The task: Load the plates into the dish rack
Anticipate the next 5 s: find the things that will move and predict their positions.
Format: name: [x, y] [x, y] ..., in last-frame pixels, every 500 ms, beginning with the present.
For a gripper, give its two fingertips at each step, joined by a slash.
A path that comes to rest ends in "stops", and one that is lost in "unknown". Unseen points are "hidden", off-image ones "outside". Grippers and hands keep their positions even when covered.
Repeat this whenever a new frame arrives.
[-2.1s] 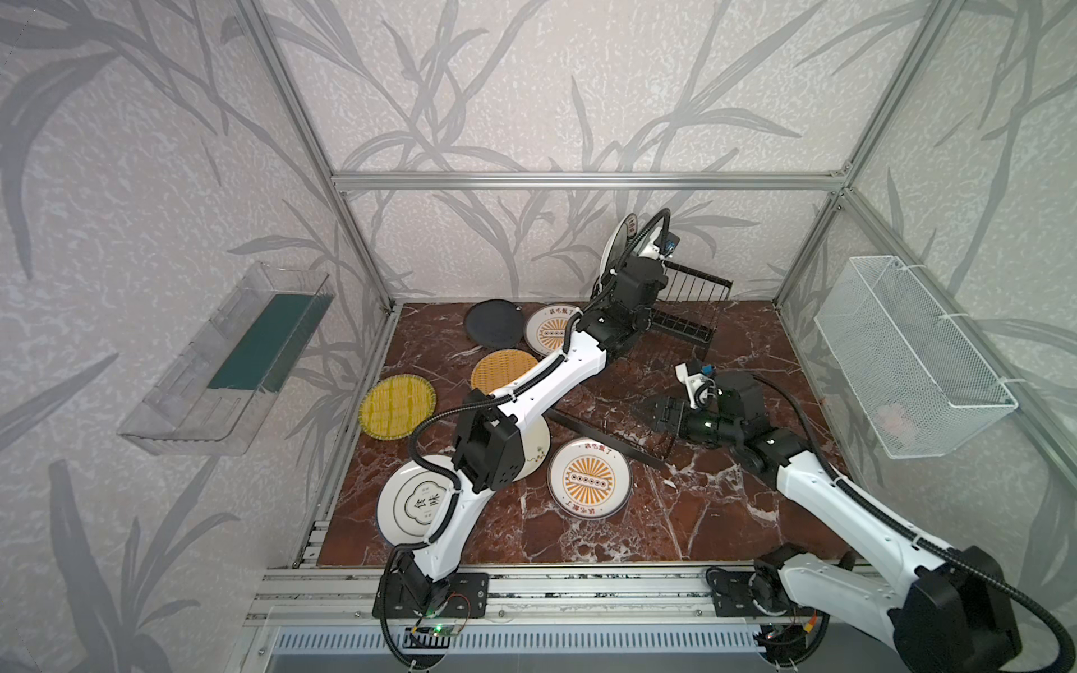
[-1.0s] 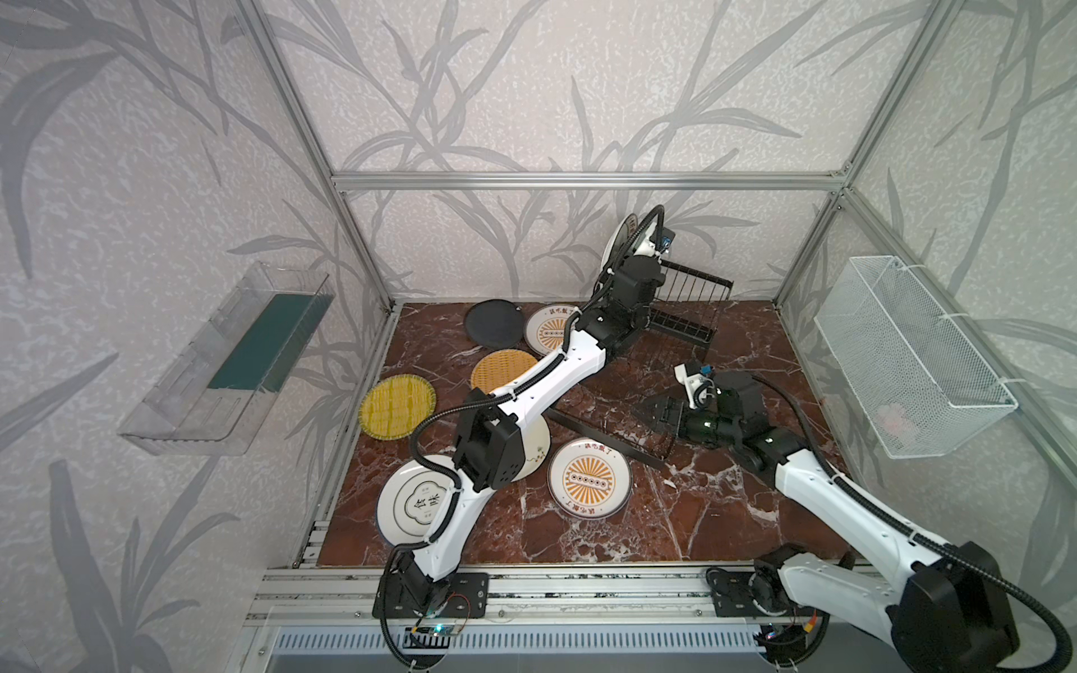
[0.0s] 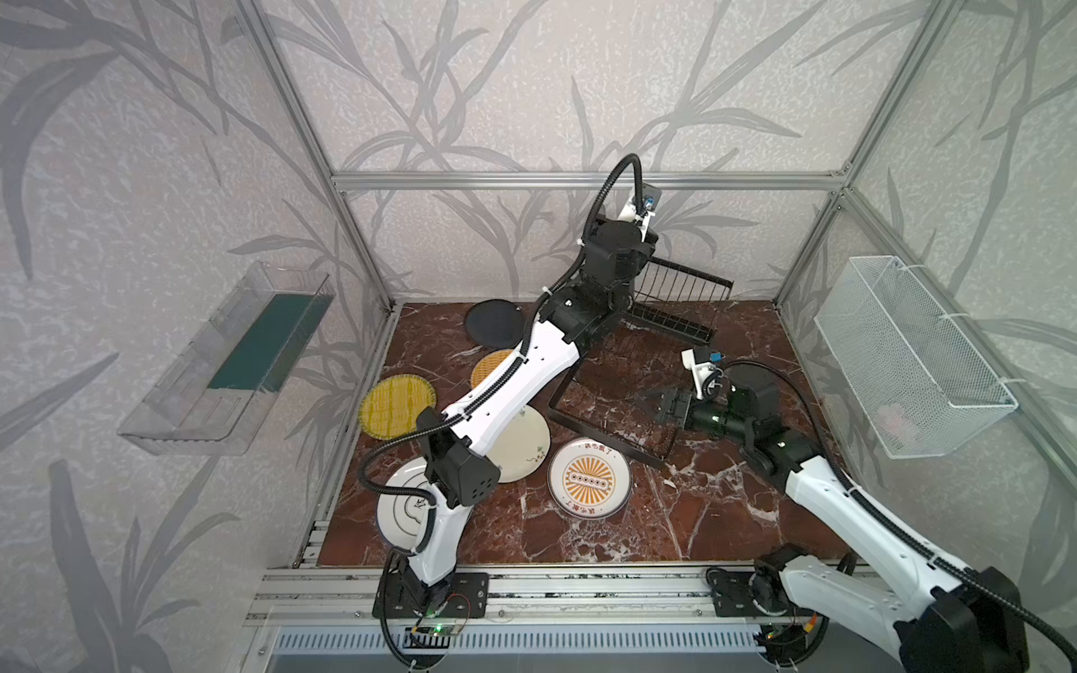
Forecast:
white plate with orange sunburst: [589, 478] [589, 478] [589, 478] [589, 478] [586, 476] [585, 481] [587, 484] [582, 458] [587, 403] [610, 375] [613, 372]
robot's left gripper: [607, 207]/[640, 221] [554, 253]/[609, 270] [518, 385]/[553, 385] [535, 401]/[563, 398] [534, 400]/[562, 396] [528, 397]/[557, 393] [522, 398]/[553, 393] [512, 393]/[546, 388] [513, 377]/[539, 365] [563, 386]/[581, 371] [585, 381]/[592, 373]
robot's right gripper: [635, 396]/[655, 401] [628, 420]/[650, 422] [619, 472]/[644, 472] [616, 487]/[637, 489] [612, 481]/[622, 483] [620, 481]/[621, 481] [626, 483]/[627, 483] [615, 467]/[616, 468] [627, 398]/[627, 399] [646, 383]/[647, 384] [649, 382]/[650, 383]

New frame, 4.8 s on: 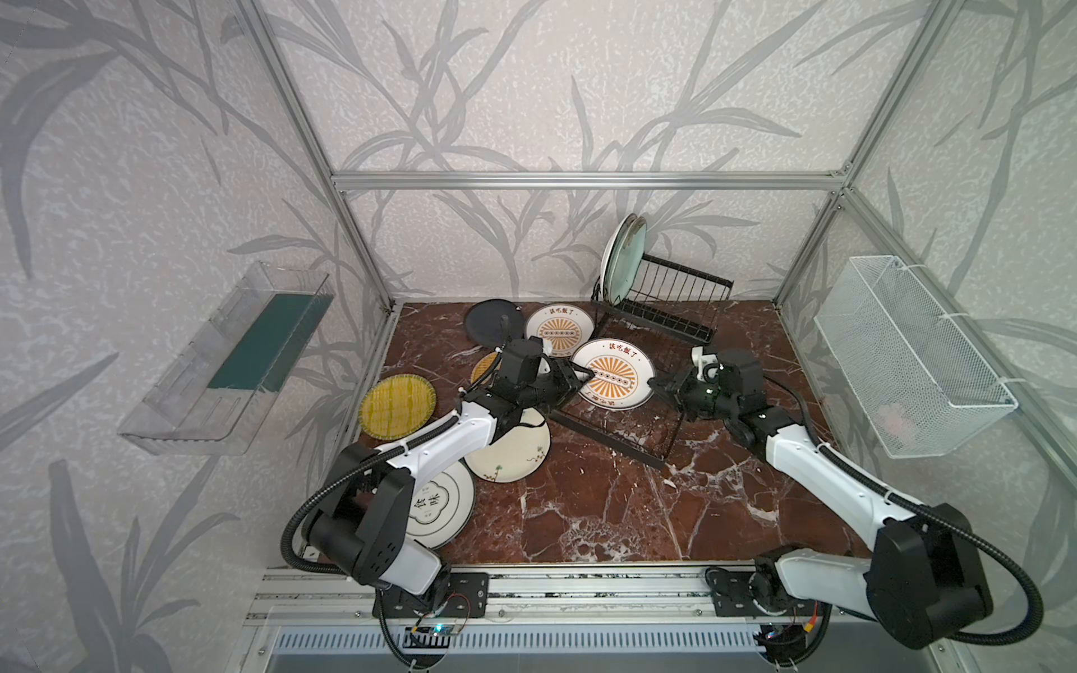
white plate with orange sunburst: [612, 374] [614, 371] [590, 358] [608, 273] [650, 237] [658, 247] [663, 259] [658, 262] [652, 265] [647, 267] [644, 268]
robot's left gripper: [582, 385]/[593, 374] [590, 377]/[592, 375] [570, 370]/[571, 370] [576, 264]/[577, 264] [636, 226]/[637, 226] [648, 235]/[649, 236] [650, 240]/[651, 241] [647, 250]/[648, 250] [641, 254]/[641, 254] [637, 258]/[638, 258] [635, 263]/[636, 263]
robot's right gripper: [649, 382]/[649, 382] [649, 381]/[649, 382] [645, 366]/[662, 383] [646, 378]/[663, 386] [648, 385]/[664, 389] [644, 394]/[659, 399] [643, 397]/[658, 401] stops

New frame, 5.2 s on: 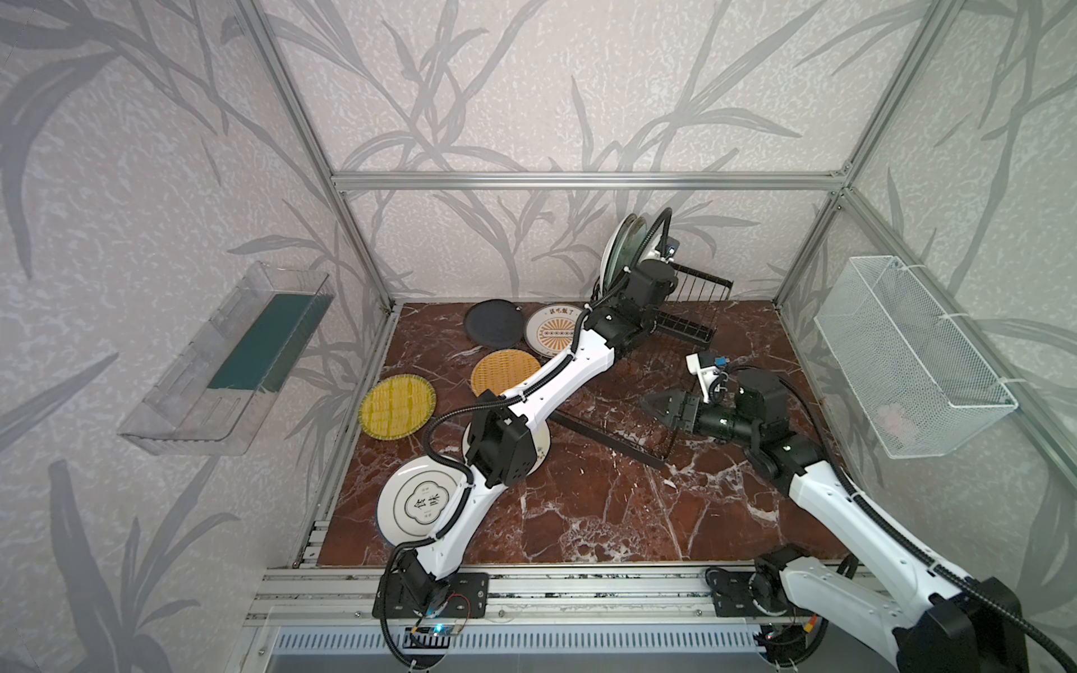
robot's left gripper: [635, 263]/[636, 263] [635, 261]/[641, 264] [638, 251]/[649, 256] [623, 223]/[651, 234] [564, 279]/[609, 293] [481, 371]/[522, 367] [484, 388]/[521, 379] stops
robot's right gripper: [640, 402]/[656, 407] [640, 403]/[656, 409] [641, 403]/[657, 409] [639, 405]/[656, 410] [605, 438]/[626, 436] [563, 466]/[588, 462] [541, 469]/[564, 469] [534, 449]/[549, 454] [533, 443]/[543, 449] [536, 444]/[540, 446] [542, 446]/[543, 447]

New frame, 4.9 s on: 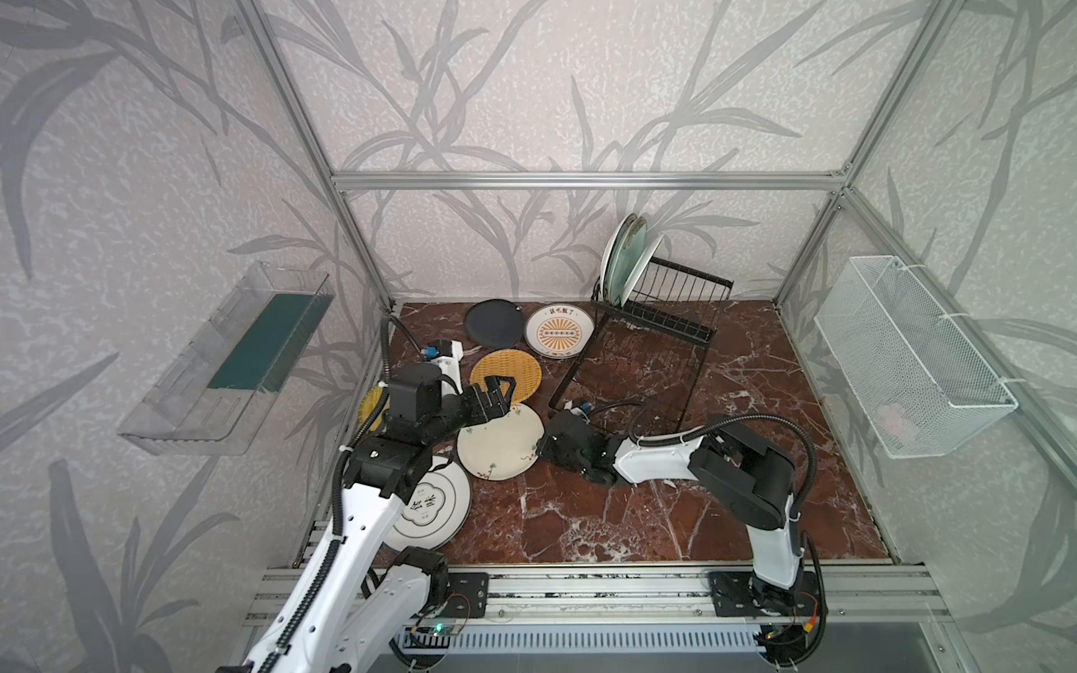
cream floral plate: [500, 441] [523, 454] [531, 465] [531, 467] [527, 463] [525, 454] [515, 429] [531, 409] [547, 388] [555, 378] [557, 375]
robot's left gripper: [477, 389]/[514, 381] [474, 389]/[511, 381] [474, 390]/[512, 381] [477, 389]/[514, 380] [474, 385]/[507, 371] [468, 380]/[498, 362] [448, 355]/[478, 336] [466, 369]/[488, 348] [509, 405]/[527, 381] [528, 398]/[538, 381] [538, 382]/[539, 379]
robot's right gripper: [538, 445]/[540, 445] [561, 456]/[563, 457] [574, 468]/[576, 468] [569, 463]/[570, 464] [565, 455]/[566, 456] [563, 449]/[564, 450] [556, 425]/[557, 426] [586, 387]/[587, 388] [594, 384]/[595, 385] stops

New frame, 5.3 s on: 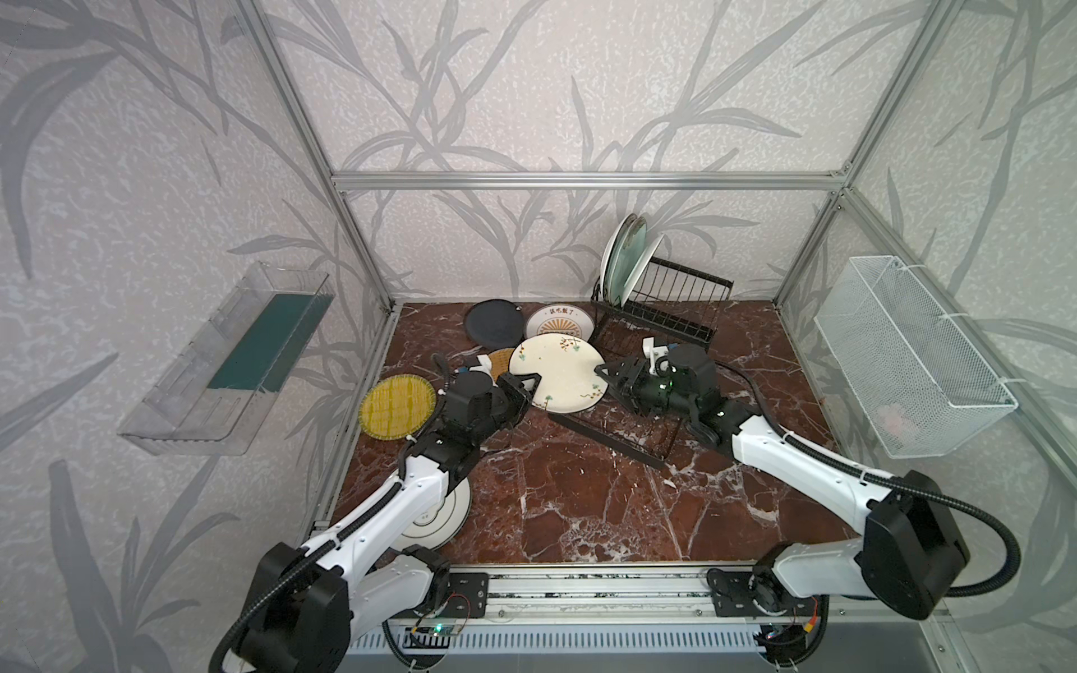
cream floral plate: [559, 374] [533, 349] [524, 342] [560, 301] [619, 268] [671, 261] [679, 257] [672, 255] [656, 255] stops
robot's left gripper: [536, 379]/[538, 376] [510, 354]/[513, 351] [498, 338]/[501, 336] [540, 299]/[544, 298] [603, 249]/[608, 250] [662, 256]/[667, 258] [667, 247]/[672, 250] [658, 240]/[663, 243] [644, 245]/[648, 248] stops
robot's right gripper: [595, 369]/[603, 384] [609, 304]/[620, 333] [629, 312]/[647, 349] [641, 302]/[664, 331] [656, 331]/[686, 351] [680, 346]/[713, 363] [672, 354]/[705, 371] [666, 357]/[698, 374] [664, 357]/[695, 375] stops

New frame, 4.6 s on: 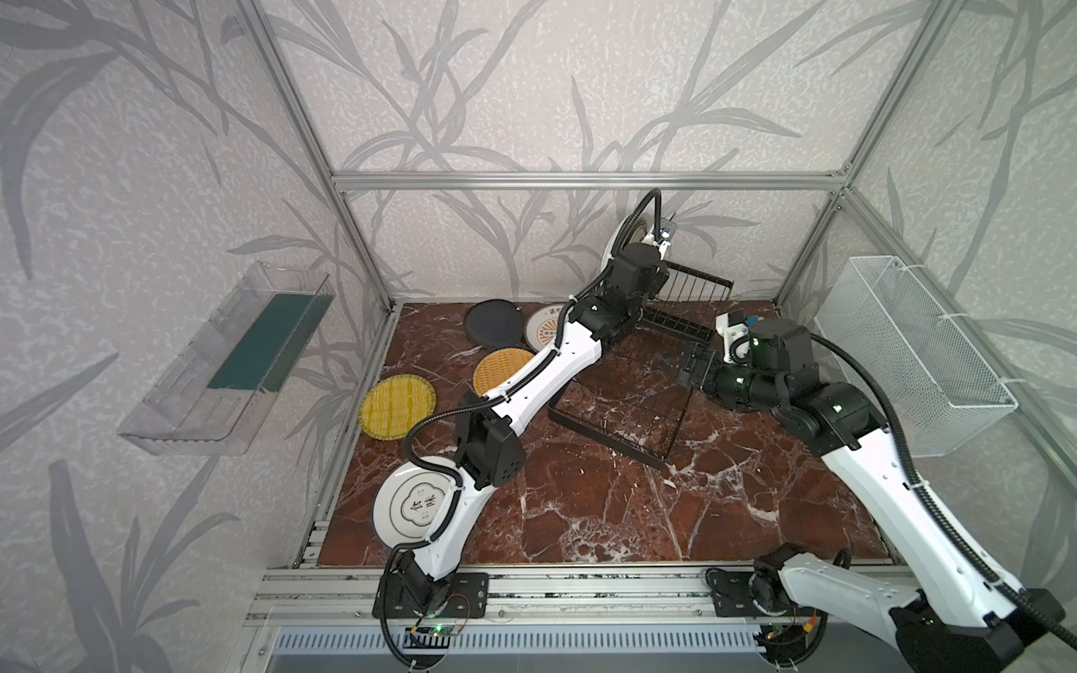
robot's left gripper: [644, 247]/[649, 249] [648, 253]/[652, 255] [644, 255]/[648, 258] [641, 254]/[645, 256] [639, 254]/[643, 256] [640, 256]/[644, 258] [640, 259]/[644, 261] [640, 259]/[644, 261] [632, 239]/[647, 244] [611, 213]/[648, 224] [544, 237]/[596, 245]
robot's right gripper: [659, 359]/[690, 377] [657, 360]/[687, 379] [660, 360]/[692, 378] [683, 347]/[716, 368] [691, 345]/[725, 367] [688, 347]/[721, 369] [686, 348]/[719, 370] [685, 347]/[717, 369] [684, 346]/[717, 369] [681, 346]/[712, 367] [675, 348]/[704, 364]

